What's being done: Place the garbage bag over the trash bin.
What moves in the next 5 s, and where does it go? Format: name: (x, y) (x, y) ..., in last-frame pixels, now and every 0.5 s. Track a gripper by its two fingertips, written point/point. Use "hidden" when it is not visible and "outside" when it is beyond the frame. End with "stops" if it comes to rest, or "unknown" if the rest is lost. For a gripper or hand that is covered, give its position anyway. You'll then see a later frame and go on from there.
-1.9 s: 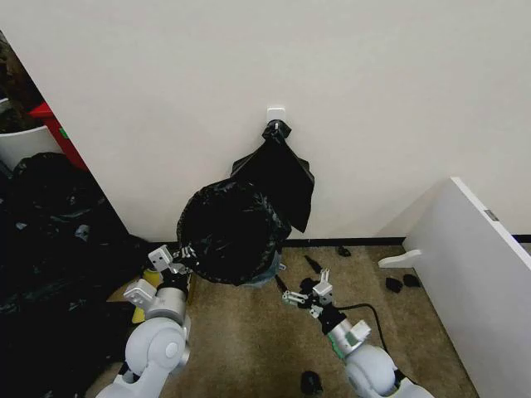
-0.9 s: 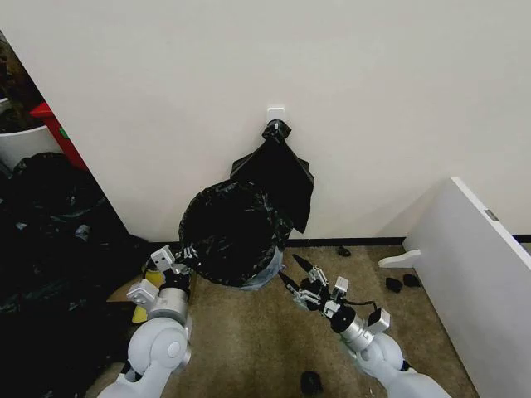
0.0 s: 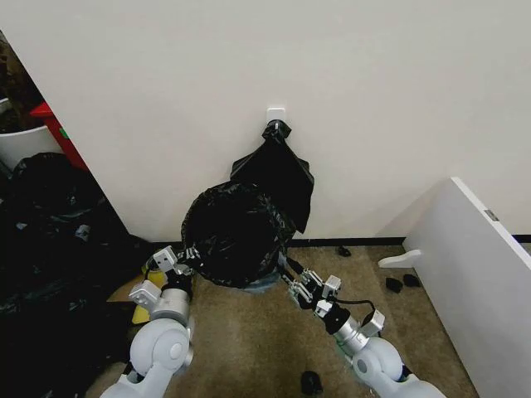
white trash bin: (236, 238) (237, 238) (247, 240) (244, 235) (242, 230) stops
black garbage bag with grey edge: (236, 235) (238, 235) (246, 238) (244, 233) (241, 227) (239, 222) (240, 222) (241, 222) stops
robot's left gripper: (193, 239)/(194, 238) (195, 240)/(195, 240) (200, 241)/(200, 241) (198, 233)/(198, 233) (192, 230)/(193, 230) (193, 230)/(193, 229) (194, 230)/(194, 229) (195, 229)/(195, 229) (196, 228)/(196, 228) (208, 235)/(208, 235) (197, 227)/(197, 227)
robot's right gripper: (284, 260)/(278, 265) (286, 259)/(286, 259) (303, 242)/(303, 242) (294, 254)/(294, 254) (289, 262)/(283, 268) (292, 261)/(278, 275) (288, 264)/(272, 280) (277, 266)/(269, 274) (273, 275)/(273, 276) (287, 258)/(287, 258) (301, 262)/(295, 265)

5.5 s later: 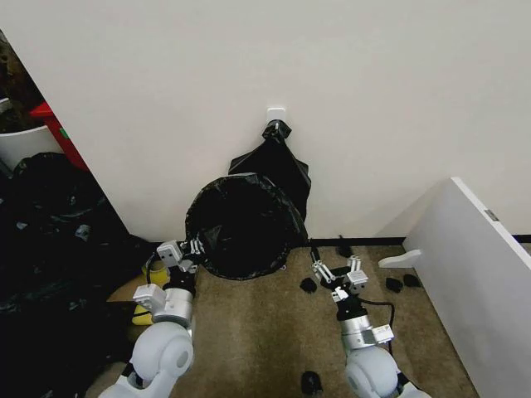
white trash bin: (243, 226) (246, 231) (247, 233) (247, 233) (247, 233) (246, 233) (247, 235) (248, 234) (246, 234) (244, 237) (244, 238)
black garbage bag with grey edge: (244, 226) (247, 232) (248, 235) (248, 235) (248, 235) (247, 235) (248, 236) (249, 235) (247, 235) stops
robot's right gripper: (337, 238)/(313, 242) (321, 234)/(289, 246) (307, 237)/(292, 243) (305, 237)/(290, 242) (298, 239)/(298, 239) (299, 238)/(299, 239) (306, 235)/(286, 243) (302, 236)/(295, 239) (296, 238)/(296, 238) (300, 234)/(300, 234) (298, 244)/(298, 244)

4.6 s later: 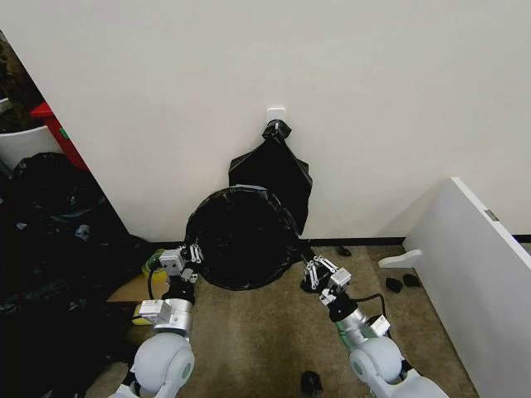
robot's right gripper: (300, 236)/(300, 236) (300, 243)/(300, 243) (303, 242)/(298, 245) (299, 245)/(299, 245) (307, 239)/(296, 246) (301, 244)/(300, 244) (302, 242)/(295, 246) (301, 242)/(294, 246) (299, 243)/(299, 244) (308, 238)/(307, 238) (321, 233)/(320, 233)

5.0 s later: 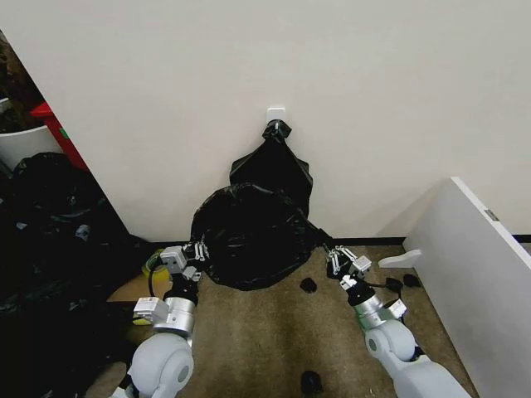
white trash bin: (251, 237) (260, 231) (261, 230) (262, 232) (270, 237) (271, 232) (270, 234) (272, 237) (285, 243) (285, 245) (278, 246)
black garbage bag with grey edge: (254, 237) (263, 229) (261, 227) (260, 228) (268, 235) (266, 229) (267, 233) (271, 239) (285, 245) (285, 248) (278, 249)
robot's left gripper: (201, 226)/(201, 226) (212, 224)/(213, 224) (211, 226)/(212, 226) (217, 237)/(217, 237) (226, 239)/(226, 239) (225, 235)/(225, 235) (220, 231)/(220, 231) (227, 227)/(228, 227) (252, 244)/(252, 244) (239, 238)/(239, 238) (230, 237)/(230, 237)
robot's right gripper: (321, 233)/(320, 233) (331, 233)/(330, 233) (348, 223)/(333, 225) (357, 214)/(336, 211) (338, 228)/(310, 235) (353, 227)/(326, 232) (366, 215)/(350, 208) (315, 237)/(285, 252) (323, 238)/(307, 245) (324, 242)/(321, 243) (324, 235)/(297, 246)

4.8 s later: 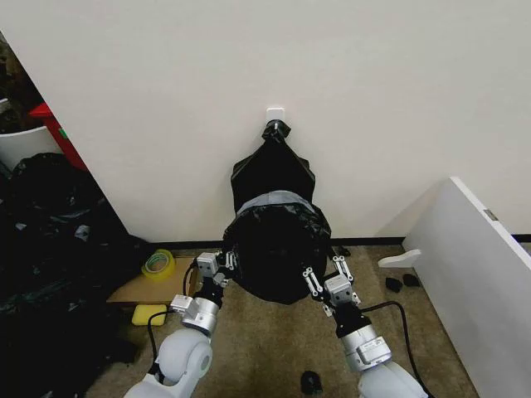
white trash bin: (277, 245) (280, 248) (296, 265) (308, 268) (312, 266) (314, 263) (314, 261) (303, 260) (293, 259) (286, 257) (293, 255)
black garbage bag with grey edge: (277, 248) (280, 250) (297, 270) (309, 276) (313, 275) (315, 274) (315, 273) (305, 269) (295, 264) (288, 262) (293, 267)
robot's left gripper: (234, 237)/(234, 237) (231, 238)/(231, 238) (256, 255)/(256, 255) (267, 256)/(267, 256) (265, 253)/(265, 253) (265, 253)/(265, 253) (269, 254)/(269, 254) (270, 254)/(270, 254) (257, 247)/(257, 247) (238, 249)/(238, 249) (247, 244)/(247, 244)
robot's right gripper: (318, 241)/(301, 248) (316, 239)/(279, 260) (305, 255)/(288, 264) (308, 280)/(308, 280) (307, 267)/(307, 267) (306, 256)/(306, 256) (304, 246)/(304, 246) (309, 243)/(309, 243) (292, 251)/(276, 257) (265, 271)/(244, 319) (347, 187)/(319, 216)

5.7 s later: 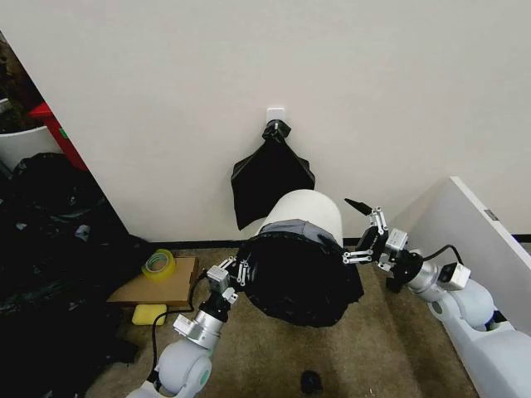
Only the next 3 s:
white trash bin: (302, 252) (291, 269) (281, 286) (271, 294) (262, 287) stops
black garbage bag with grey edge: (300, 274) (291, 282) (282, 290) (273, 291) (262, 279) (258, 275) (259, 275)
robot's left gripper: (253, 242)/(253, 242) (254, 241)/(254, 241) (243, 250)/(243, 250) (232, 299)/(232, 299) (216, 304)/(225, 299) (185, 268)/(214, 257) (175, 244)/(219, 242)
robot's right gripper: (345, 203)/(323, 236) (354, 195)/(331, 226) (405, 164)/(367, 177) outside/(494, 141) (489, 192)/(448, 188) (515, 238)/(467, 234) (410, 226)/(367, 226)

